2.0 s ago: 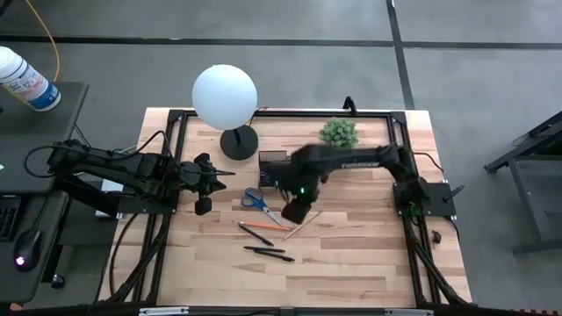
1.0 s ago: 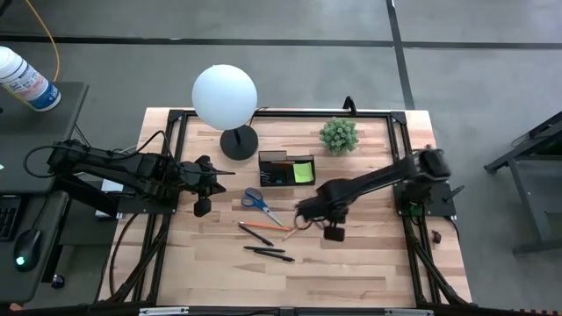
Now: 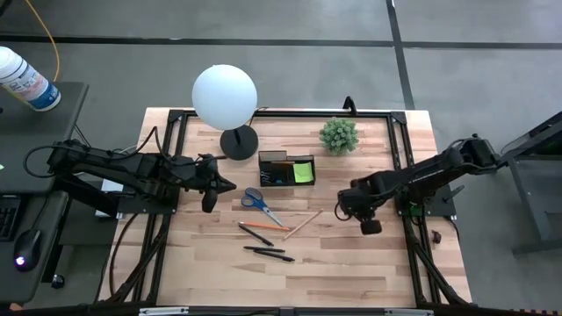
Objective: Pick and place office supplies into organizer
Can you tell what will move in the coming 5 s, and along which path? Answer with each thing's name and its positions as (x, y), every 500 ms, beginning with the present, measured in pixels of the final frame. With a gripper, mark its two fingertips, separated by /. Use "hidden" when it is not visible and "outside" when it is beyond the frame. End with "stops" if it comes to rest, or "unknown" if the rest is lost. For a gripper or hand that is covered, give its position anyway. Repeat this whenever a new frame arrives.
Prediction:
robot's right gripper: (359, 216)/(358, 215) (336, 212)/(334, 208) (328, 207)/(324, 199) (324, 210)/(319, 204) (323, 212)/(317, 206) (323, 214)/(318, 209) (323, 214)/(319, 209) (322, 212)/(322, 211) (323, 211)/(323, 211) (318, 210)/(318, 210) (317, 212)/(317, 212)

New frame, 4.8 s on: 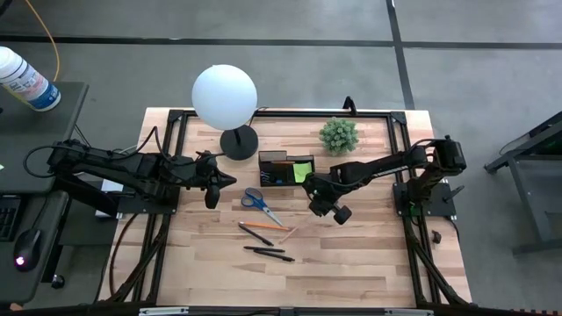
pale pink pencil: (298, 229) (298, 230) (299, 230) (297, 224) (300, 228) (302, 224) (309, 204) (315, 197) stops
robot's right gripper: (316, 210)/(316, 210) (318, 214)/(318, 214) (317, 215)/(317, 215) (312, 208)/(312, 208) (314, 214)/(314, 214) (309, 208)/(309, 208) (305, 191)/(305, 191) (304, 187)/(304, 187) (314, 185)/(314, 185) (311, 191)/(316, 185) (312, 196)/(318, 190)

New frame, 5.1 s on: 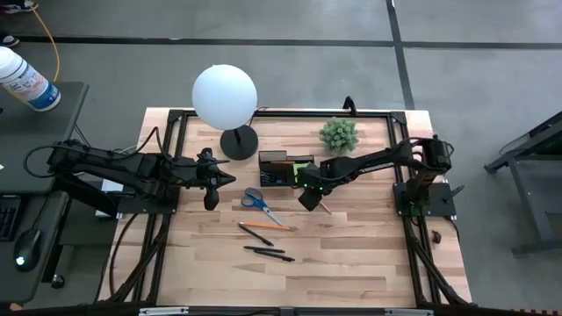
pale pink pencil: (315, 197) (315, 197) (315, 197) (303, 197) (288, 176) (275, 153) (274, 155) (274, 157) (273, 160) stops
robot's left gripper: (236, 179)/(236, 179) (235, 179)/(236, 179) (235, 179)/(235, 179) (235, 179)/(235, 179) (234, 183)/(234, 183) (234, 183)/(234, 183) (234, 184)/(234, 184) (234, 184)/(234, 184) (234, 184)/(234, 184) (234, 184)/(234, 184) (234, 193)/(234, 193)
robot's right gripper: (312, 196)/(318, 190) (311, 197)/(314, 193) (312, 197)/(312, 197) (312, 203)/(312, 203) (287, 177)/(287, 177) (270, 150)/(270, 150) (266, 145)/(266, 145) (266, 149)/(267, 146) (264, 153)/(265, 149) (273, 185)/(273, 180) (284, 209)/(284, 207)

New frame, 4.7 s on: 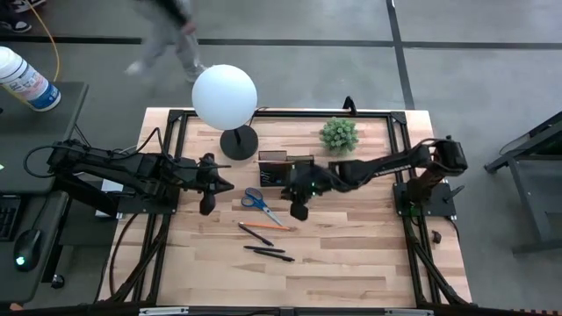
robot's left gripper: (234, 187)/(234, 187) (236, 199)/(236, 199) (239, 228)/(239, 228) (236, 244)/(236, 244) stops
robot's right gripper: (279, 197)/(279, 194) (286, 216)/(286, 214) (285, 237)/(285, 235) (283, 260)/(284, 259) (291, 263)/(291, 263) (288, 259)/(291, 254) (286, 261)/(289, 257) (289, 259)/(292, 255) (289, 260)/(291, 256) (289, 262)/(290, 258) (288, 264)/(288, 263)

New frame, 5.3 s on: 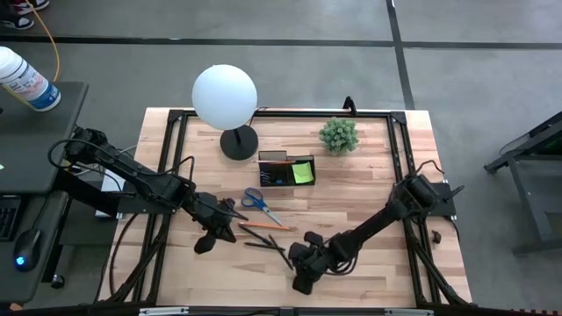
black pen: (281, 252) (292, 251) hidden hidden hidden hidden hidden hidden hidden (297, 251) (297, 251)
black pen: (265, 247) (265, 247) (265, 247) (265, 247) (265, 247) (265, 247) (266, 246) (269, 241) (278, 232) (286, 222) (284, 182)
robot's right gripper: (293, 266)/(293, 265) (291, 263)/(292, 263) (288, 264)/(288, 264) (280, 251)/(281, 242) (277, 251)/(277, 242) (276, 255)/(276, 246) (280, 253)/(281, 249) (281, 254)/(281, 253) (283, 253)/(283, 253) (290, 232)/(290, 232) (297, 187)/(297, 186)

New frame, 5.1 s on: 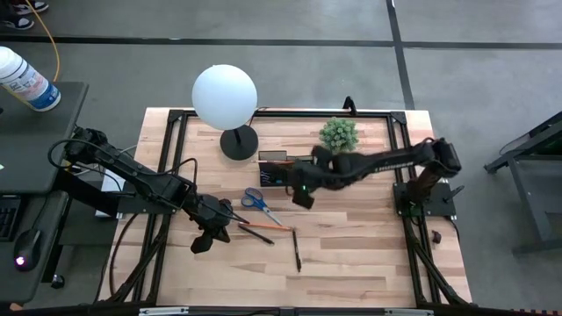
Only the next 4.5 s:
black pen: (283, 172) hidden hidden hidden hidden hidden hidden (276, 160) stops
robot's left gripper: (228, 242)/(228, 242) (229, 242)/(229, 242) (229, 241)/(229, 242) (229, 241)/(229, 241) (229, 241)/(229, 241) (229, 241)/(229, 241) (230, 241)/(230, 241) (231, 241)/(231, 241) (233, 242)/(233, 242) (249, 245)/(249, 245)
robot's right gripper: (299, 178)/(299, 177) (298, 143)/(298, 142) (295, 144)/(295, 144) (288, 143)/(287, 143) (286, 149)/(286, 148) (286, 152)/(283, 149) (285, 150)/(282, 145) (290, 182)/(290, 176) (300, 233)/(301, 227) (305, 249)/(308, 244)

